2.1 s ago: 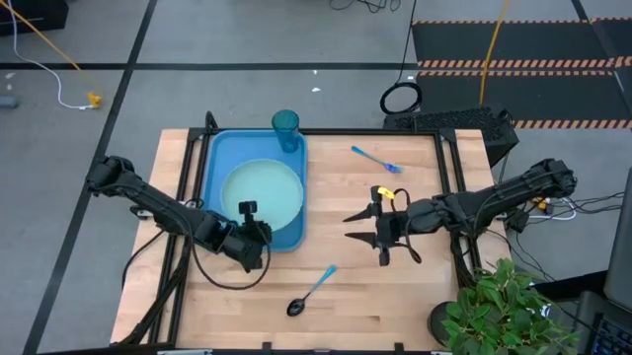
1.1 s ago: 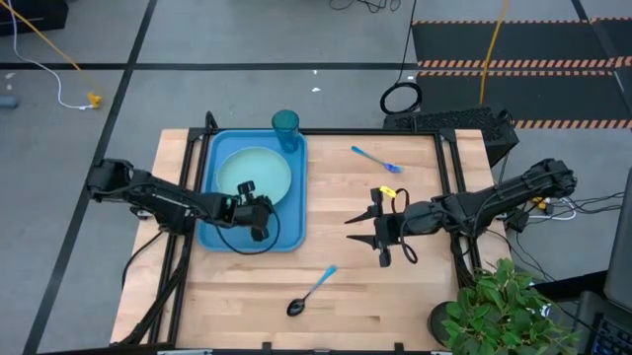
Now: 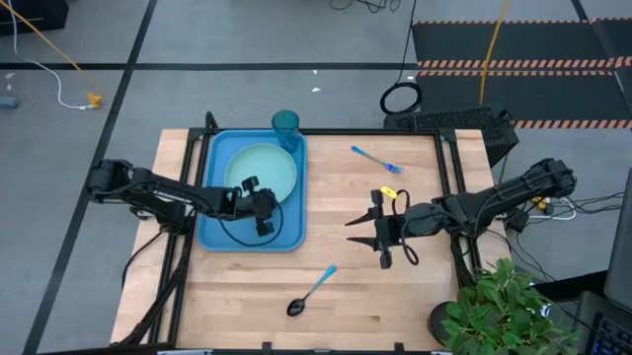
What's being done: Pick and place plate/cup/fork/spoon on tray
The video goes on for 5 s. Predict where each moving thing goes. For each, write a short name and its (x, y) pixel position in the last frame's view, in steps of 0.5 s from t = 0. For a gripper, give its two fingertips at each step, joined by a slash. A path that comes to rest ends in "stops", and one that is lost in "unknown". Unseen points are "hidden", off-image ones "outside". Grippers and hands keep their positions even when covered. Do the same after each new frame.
blue fork: (377, 160) (377, 160) (377, 160) (377, 160) (377, 160) (377, 160) (377, 160) (376, 161) (361, 176) (348, 188) (338, 197)
robot's left gripper: (274, 200)/(276, 206) (290, 212)/(291, 219) (302, 214)/(301, 221) (303, 204)/(302, 212) (309, 204)/(308, 212) (308, 203)/(308, 210) (308, 204)/(308, 212) (308, 213)/(308, 220) (308, 216)/(308, 224) (312, 216)/(311, 226) (319, 207)/(318, 223)
robot's right gripper: (347, 236)/(346, 224) (348, 220)/(350, 209) (353, 192)/(357, 183) (362, 169)/(367, 161) (360, 162)/(365, 154) (369, 156)/(375, 150) (374, 162)/(380, 156) (377, 169)/(380, 166) (367, 177)/(367, 177) (355, 189)/(355, 188) (343, 199)/(343, 198)

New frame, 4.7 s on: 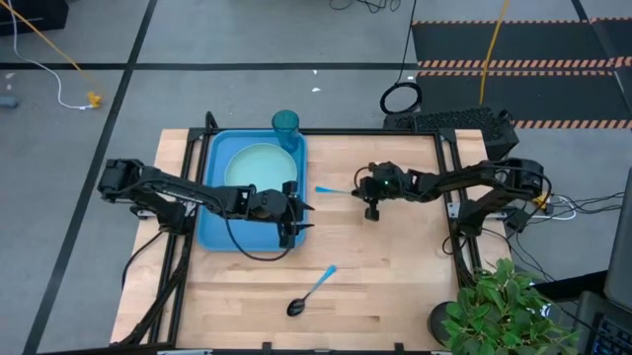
blue fork: (344, 192) (334, 200) (328, 203) (324, 206) (323, 207) (323, 206) (323, 205) (322, 204) (318, 206) (301, 218) (276, 220)
robot's left gripper: (314, 209)/(314, 224) (323, 203)/(324, 219) (323, 202)/(324, 219) (324, 197)/(326, 213) (321, 201)/(322, 216) (320, 199)/(322, 215) (321, 204)/(321, 210) (320, 203)/(321, 208) (320, 205)/(321, 206) (305, 214)/(305, 215) (272, 220)/(272, 221)
robot's right gripper: (351, 193)/(351, 193) (339, 201)/(339, 200) (332, 205)/(332, 205) (330, 208)/(330, 208) (329, 207)/(329, 207) (329, 205)/(329, 205) (329, 204)/(329, 204) (328, 204)/(328, 203) (328, 204)/(328, 203) (331, 210)/(331, 202) (342, 217)/(342, 209)

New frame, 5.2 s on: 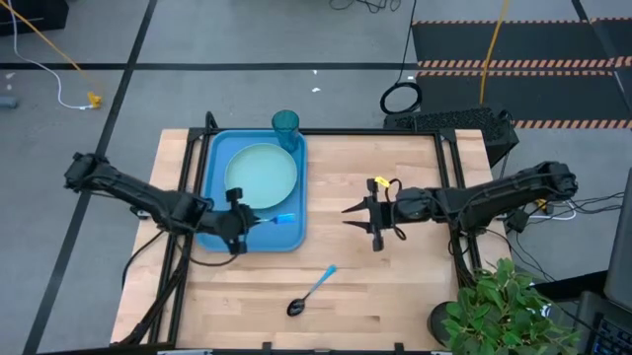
robot's left gripper: (261, 220)/(261, 221) (255, 221)/(255, 223) (256, 221)/(256, 223) (256, 220)/(256, 222) (256, 218)/(256, 221) (256, 218)/(256, 224) (248, 220)/(248, 226) (248, 222)/(248, 223) (244, 225)/(244, 225) (245, 221)/(246, 221) (253, 220)/(253, 220)

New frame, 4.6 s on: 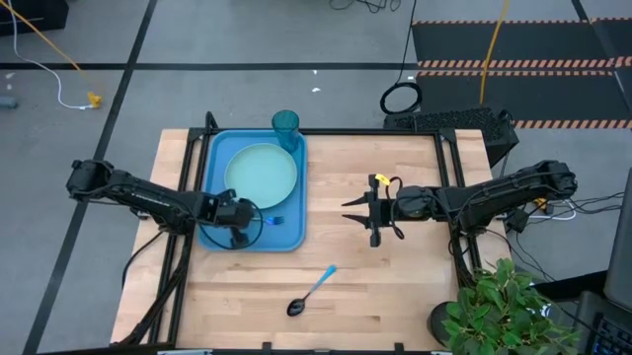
spoon with blue handle: (310, 292) (310, 292) (310, 292) (310, 292) (310, 292) (310, 292) (308, 285) (307, 277) stops
robot's left gripper: (249, 220)/(249, 220) (253, 220)/(253, 220) (259, 221)/(259, 221) (271, 225)/(271, 225) (293, 258)/(293, 259) (301, 267)/(300, 270) (299, 276)/(298, 279) (305, 280)/(303, 283) (311, 278)/(306, 281) (316, 279)/(308, 280) (310, 283)/(304, 284)
robot's right gripper: (342, 214)/(342, 206) (342, 214)/(342, 206) (342, 214)/(342, 206) (342, 214)/(342, 206) (336, 234)/(335, 226) (331, 270)/(329, 263) (325, 272)/(324, 269) (321, 259)/(320, 258) (335, 253)/(335, 252) (342, 251)/(341, 250) (341, 252)/(340, 250)

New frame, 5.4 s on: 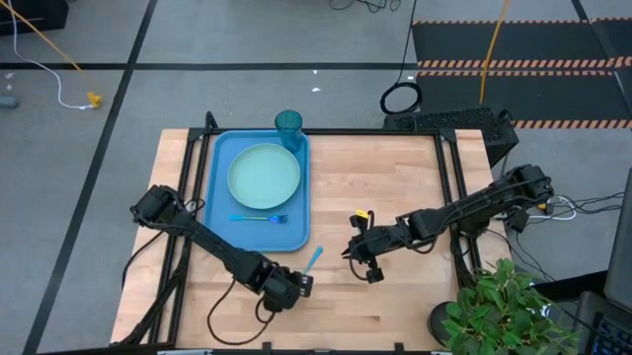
robot's left gripper: (303, 280)/(297, 278) (304, 282)/(299, 278) (302, 279)/(297, 275) (305, 278)/(300, 275) (307, 284)/(305, 283) (316, 279)/(315, 280) (318, 276)/(316, 278) (318, 280)/(316, 284) (322, 271)/(314, 281) (316, 277)/(313, 280) (318, 278)/(317, 280)

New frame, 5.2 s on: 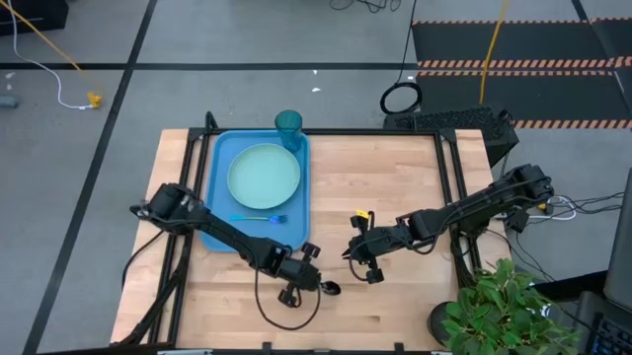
spoon with blue handle: (307, 279) (291, 259) (267, 234) (258, 230) (257, 233) stops
robot's left gripper: (316, 279)/(315, 280) (297, 259)/(297, 260) (271, 232)/(271, 233) (262, 228)/(262, 229) (259, 230)/(259, 232) (260, 232)/(260, 234) (265, 229)/(265, 236) (282, 200)/(283, 208) (267, 186)/(268, 194) (271, 188)/(271, 189) (273, 197)/(273, 198)
robot's right gripper: (342, 257)/(342, 255) (342, 257)/(342, 255) (342, 257)/(342, 255) (342, 257)/(341, 255) (342, 257)/(341, 255) (342, 257)/(341, 255) (342, 257)/(341, 255) (344, 243)/(344, 241) (346, 211)/(346, 211) (348, 210)/(348, 210) (354, 219)/(354, 219)

